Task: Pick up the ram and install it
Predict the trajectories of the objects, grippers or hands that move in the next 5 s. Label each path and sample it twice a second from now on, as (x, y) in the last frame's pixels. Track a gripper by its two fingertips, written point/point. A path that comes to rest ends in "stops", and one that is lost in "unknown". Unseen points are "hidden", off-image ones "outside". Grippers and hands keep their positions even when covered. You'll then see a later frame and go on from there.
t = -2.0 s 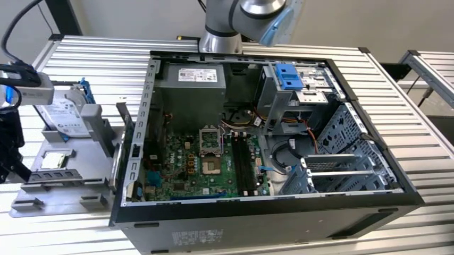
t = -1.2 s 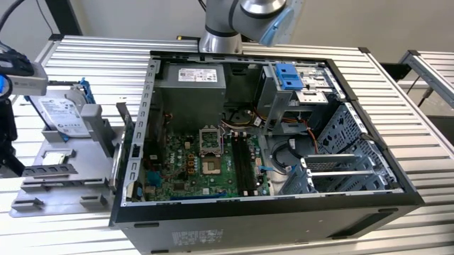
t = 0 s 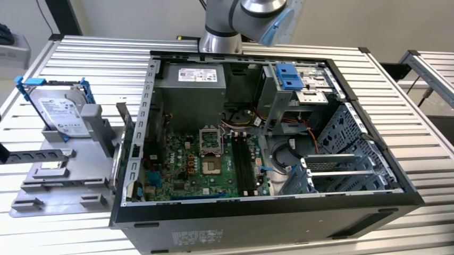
RAM stick: (12, 157) (7, 152) (3, 145) (2, 137) (0, 131) (0, 131) (0, 130) (0, 130) (2, 130) (17, 129) (35, 129)
black robot gripper: (0, 159)/(2, 156) outside outside outside outside outside outside outside outside (7, 130)/(8, 127) (24, 130)/(26, 127)

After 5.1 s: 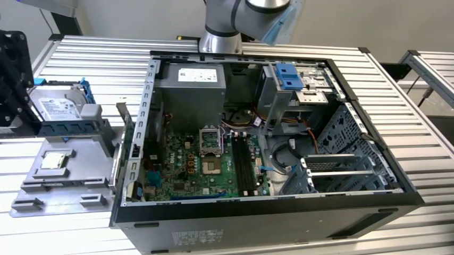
RAM stick: (38, 129) (55, 129) (72, 129) (89, 128) (107, 128) (125, 127) (143, 127) (161, 127) (179, 126) (197, 126) (214, 125)
black robot gripper: (27, 130)/(29, 127) (44, 130)/(46, 127) (62, 130)/(64, 127) (80, 130)/(82, 126) (99, 130)/(100, 126) (118, 130)/(119, 125) (137, 129)/(137, 125) (155, 129)/(156, 125) (176, 128)/(176, 124) (195, 128)/(195, 124) (214, 127)/(214, 123)

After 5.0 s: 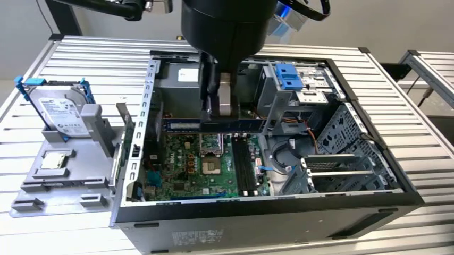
RAM stick: (214, 125) (228, 126) (241, 126) (254, 126) (268, 126) (277, 127) (281, 125) (279, 119) (274, 108) (271, 100) (270, 97)
black robot gripper: (214, 127)/(214, 123) (227, 127)/(227, 123) (241, 127)/(240, 123) (254, 127)/(254, 123) (268, 127)/(267, 123) (277, 128)/(276, 124) (281, 126)/(280, 122) (279, 120)/(278, 116) (274, 110)/(274, 106) (271, 102)/(270, 98) (270, 98)/(269, 94)

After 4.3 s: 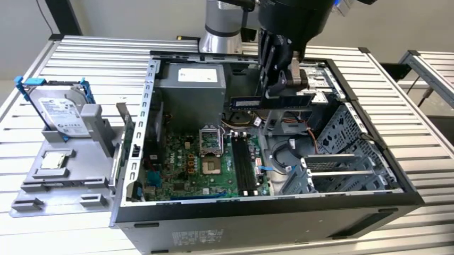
RAM stick: (272, 102) (270, 98) (269, 94) (267, 90) stops
black robot gripper: (272, 103)/(271, 99) (270, 100)/(269, 95) (269, 96)/(268, 92) (267, 92)/(267, 88) stops

